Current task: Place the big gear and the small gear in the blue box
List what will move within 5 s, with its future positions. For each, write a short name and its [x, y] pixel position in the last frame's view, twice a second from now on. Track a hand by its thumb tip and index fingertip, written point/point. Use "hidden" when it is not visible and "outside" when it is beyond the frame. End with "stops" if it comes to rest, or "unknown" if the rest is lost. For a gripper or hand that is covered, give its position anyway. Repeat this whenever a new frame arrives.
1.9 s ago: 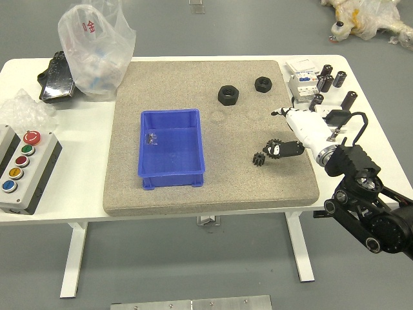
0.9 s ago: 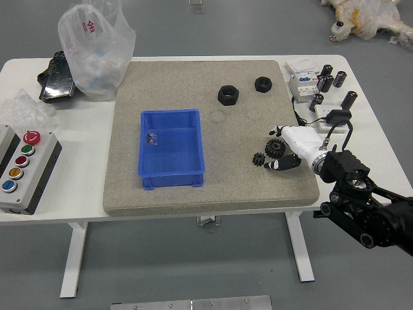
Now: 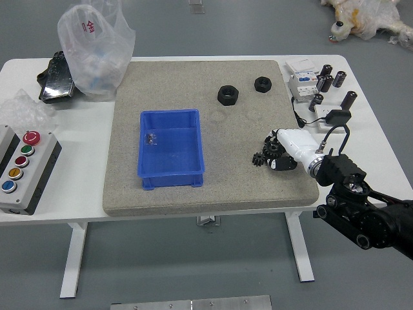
big black gear: [273, 149] [269, 145] [196, 128] [164, 142] [165, 158] [164, 165] stops
small black gear: [258, 159] [256, 159] hidden hidden hidden hidden [256, 159] [256, 159] [257, 158] [237, 143] [161, 136]
white five-fingered robot hand: [267, 160]/[265, 141] [265, 155]/[262, 136] [194, 141]/[188, 117] [163, 156]/[154, 131] [159, 168]/[150, 139] [168, 154]/[168, 116] [233, 162]/[238, 132] [241, 174]/[244, 151] [255, 165]/[251, 158] [236, 150]/[230, 147] [163, 144]/[154, 139]

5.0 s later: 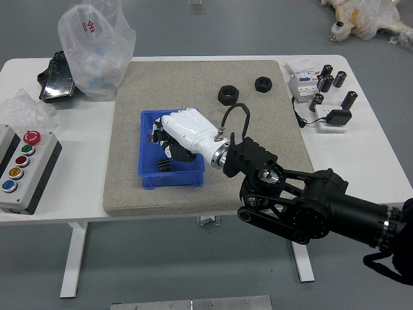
small black gear: [161, 136] [167, 147] [161, 132] [168, 139] stops
white five-fingered robot hand: [163, 144]/[154, 139] [162, 153]/[148, 127] [200, 108]/[199, 86] [257, 93]/[257, 79] [286, 104]/[288, 91] [299, 103]/[301, 91] [301, 105]/[303, 93] [299, 106]/[301, 94] [306, 102]/[308, 90] stops

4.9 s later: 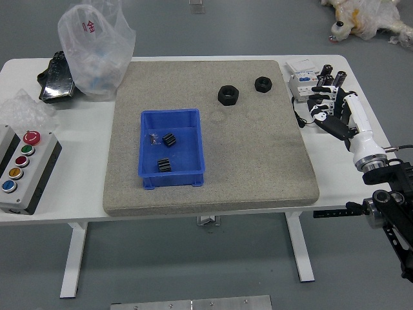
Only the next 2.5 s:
white five-fingered robot hand: [309, 101]/[312, 89] [304, 100]/[306, 88] [297, 105]/[298, 91] [300, 101]/[291, 92] [323, 82]/[294, 90] [326, 81]/[296, 90]

